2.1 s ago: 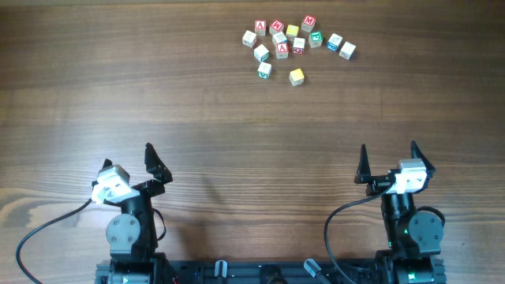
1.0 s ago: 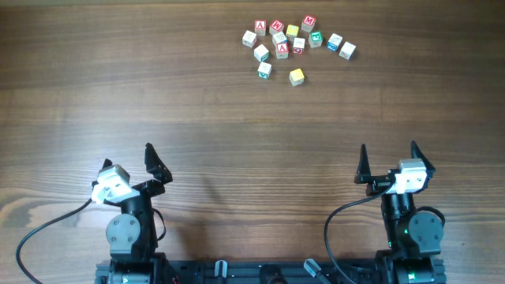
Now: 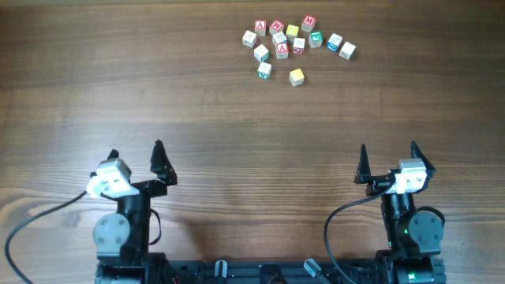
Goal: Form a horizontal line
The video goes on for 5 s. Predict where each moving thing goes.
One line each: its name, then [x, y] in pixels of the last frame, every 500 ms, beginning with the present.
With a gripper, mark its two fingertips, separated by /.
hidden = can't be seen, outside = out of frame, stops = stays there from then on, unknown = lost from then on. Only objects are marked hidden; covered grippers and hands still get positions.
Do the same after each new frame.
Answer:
robot's left gripper: [117, 151]/[158, 142] [159, 105]/[196, 105] [167, 95]/[202, 97] [175, 63]/[211, 62] [235, 28]/[272, 29] [254, 70]/[285, 76] [263, 69]/[272, 71] [255, 88]/[262, 88] [254, 108]/[261, 107] [252, 116]/[263, 115] [254, 115]/[263, 115]

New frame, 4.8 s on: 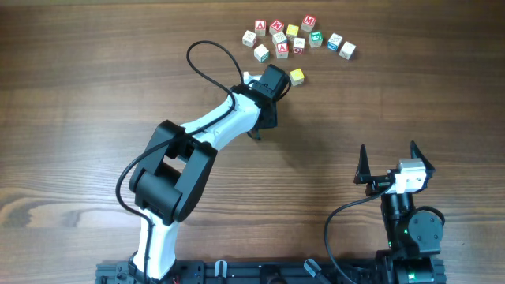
robot's left gripper: [250, 118]/[265, 117] [255, 112]/[267, 112] [242, 112]/[277, 114] [199, 94]/[246, 93] [83, 138]/[132, 111] [50, 172]/[87, 129] [53, 215]/[86, 171] [50, 242]/[77, 192] [53, 250]/[80, 200] stops

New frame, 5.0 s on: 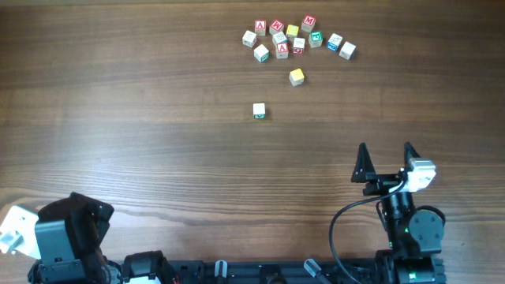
robot's right gripper: [363, 144]/[404, 142] [354, 67]/[394, 66] [349, 43]/[392, 36] [340, 23]/[380, 12] [338, 25]/[377, 14] [334, 28]/[372, 16] [326, 39]/[357, 40] [312, 29]/[345, 31] [281, 67]/[312, 62] [296, 79]/[304, 78] [271, 106]/[280, 105]

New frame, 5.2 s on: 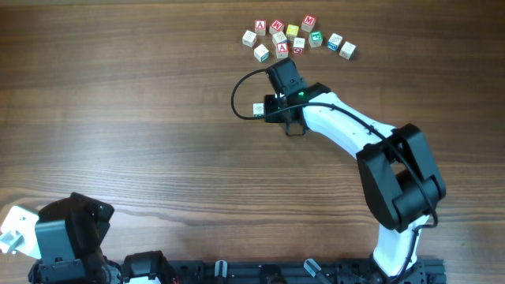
yellow-topped block: hidden [279, 117] hidden hidden hidden hidden hidden [272, 109] stops
robot's right gripper: [273, 110]/[281, 110] [268, 106]/[291, 106] [272, 117]/[300, 114] [274, 114]/[287, 113] [275, 112]/[284, 110] [266, 104]/[278, 104] [259, 61]/[290, 60] [274, 33]/[300, 36] outside/[295, 2] [281, 21]/[297, 28] [282, 21]/[300, 27]

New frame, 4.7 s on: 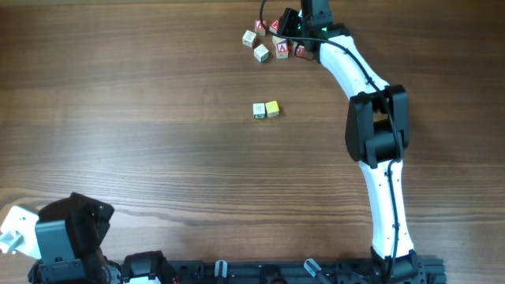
yellow-topped block: hidden hidden hidden hidden hidden hidden hidden [310, 95] [308, 97] [299, 98] [291, 100]
robot's right gripper: [282, 21]/[298, 27] [284, 20]/[302, 26] [288, 19]/[306, 23] [287, 28]/[304, 29] [284, 35]/[298, 33] [290, 33]/[299, 32] [304, 9]/[314, 8] [307, 83]/[316, 83] [305, 94]/[315, 95] [287, 97]/[296, 97] [287, 95]/[296, 94]

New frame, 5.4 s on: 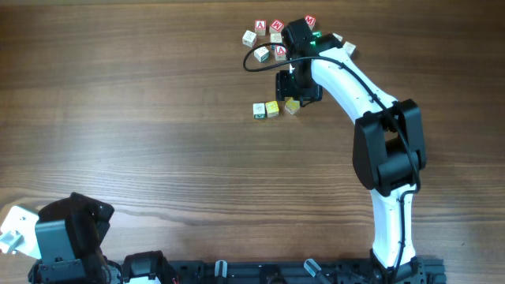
yellow-topped block: [293, 106] [293, 106] [293, 106] [291, 109] [288, 110] [285, 111] [281, 111] [279, 111] stops
robot's right gripper: [281, 97]/[305, 97] [274, 92]/[308, 95] [291, 85]/[307, 86] [306, 100]/[306, 100] [298, 110]/[299, 110] [294, 108]/[294, 108] [288, 106]/[288, 106] [287, 107]/[287, 107] [289, 111]/[289, 111] [285, 113]/[285, 113] [302, 132]/[302, 132]

